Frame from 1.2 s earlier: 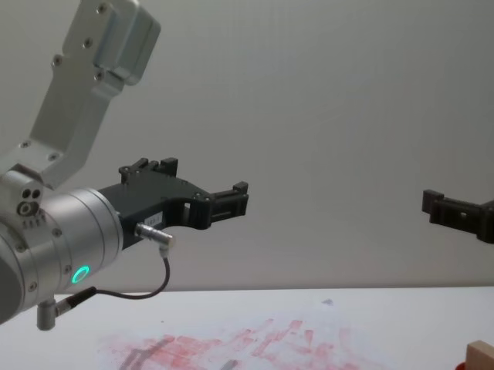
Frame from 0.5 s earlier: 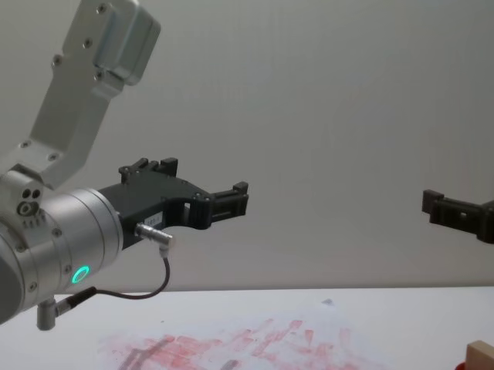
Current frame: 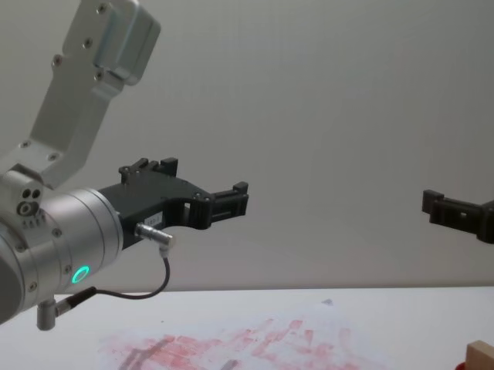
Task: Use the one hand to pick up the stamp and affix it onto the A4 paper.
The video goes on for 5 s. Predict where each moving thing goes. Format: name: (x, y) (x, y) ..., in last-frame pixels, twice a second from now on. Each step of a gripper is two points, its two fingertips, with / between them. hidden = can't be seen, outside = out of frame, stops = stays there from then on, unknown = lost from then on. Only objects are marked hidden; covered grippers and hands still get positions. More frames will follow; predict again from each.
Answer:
wooden stamp: (482, 358) (482, 358) (482, 358) (482, 358) (482, 358) (482, 358) (482, 358) (482, 358) (475, 346) (424, 305) (373, 275)
right gripper: (428, 200)/(492, 181) (439, 210)/(492, 192) (460, 273)/(492, 254) (479, 329)/(492, 308) (478, 353)/(492, 331) (461, 361)/(492, 338) (457, 358)/(492, 338) (465, 354)/(490, 344) (459, 337)/(481, 330) (408, 294)/(428, 286) (356, 263)/(375, 254)

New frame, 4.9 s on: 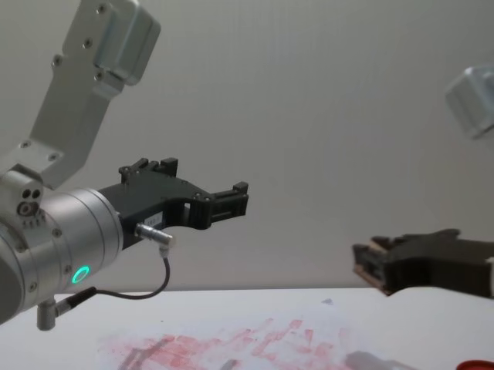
wooden stamp: (375, 267) (366, 303) (356, 338) (359, 330) (370, 293) (381, 257) (470, 289) (492, 328) (490, 336) (488, 344) (486, 352)
right gripper: (358, 255)/(377, 247) (349, 293)/(367, 284) (340, 332)/(357, 321) (342, 324)/(360, 313) (353, 285)/(371, 276) (364, 247)/(382, 238) (450, 275)/(471, 267) (492, 313)/(492, 306) (480, 324)/(492, 313) (468, 335)/(492, 320) (456, 346)/(492, 328)

